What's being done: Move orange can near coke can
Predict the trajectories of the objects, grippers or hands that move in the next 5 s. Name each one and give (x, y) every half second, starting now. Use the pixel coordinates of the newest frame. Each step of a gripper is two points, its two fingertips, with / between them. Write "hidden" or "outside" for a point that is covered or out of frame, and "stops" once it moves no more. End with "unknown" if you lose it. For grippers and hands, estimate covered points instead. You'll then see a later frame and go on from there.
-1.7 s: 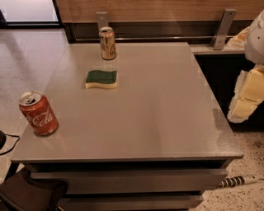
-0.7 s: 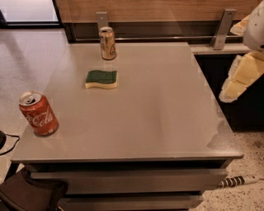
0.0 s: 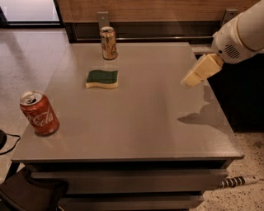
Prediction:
robot gripper: (183, 84)/(214, 36) (166, 66)/(200, 24) (157, 50)/(194, 15) (152, 34)/(190, 7) (148, 19)/(186, 0) (130, 19)/(168, 0) (117, 26)/(155, 7) (109, 35)/(146, 18) (105, 43)/(139, 27) (97, 44)/(128, 24) (97, 41)/(118, 25)

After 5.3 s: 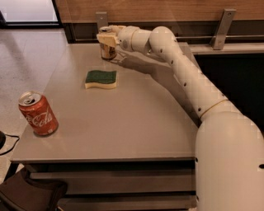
orange can: (108, 43) (107, 43) (106, 44) (114, 41) (126, 35) (127, 38) (128, 41) (111, 60) (104, 80) (99, 95) (100, 96)
robot gripper: (98, 37)/(110, 28) (97, 37)/(108, 28) (95, 37)/(107, 28) (104, 34)/(117, 24) (115, 28)/(130, 17) (115, 31)/(132, 19) (115, 33)/(135, 21) (97, 54)/(118, 39) (89, 75)/(109, 60) (84, 90)/(105, 75) (84, 92)/(105, 76)

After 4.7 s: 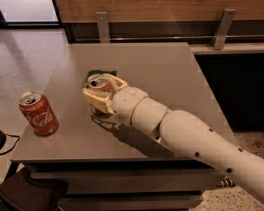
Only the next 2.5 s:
orange can: (100, 96) (100, 97) (98, 96) (95, 96) (91, 98) (86, 101)
robot gripper: (85, 91)/(105, 76) (84, 92)/(105, 76) (82, 92)/(103, 76) (79, 92)/(100, 76) (74, 94)/(96, 79) (70, 97)/(92, 81)

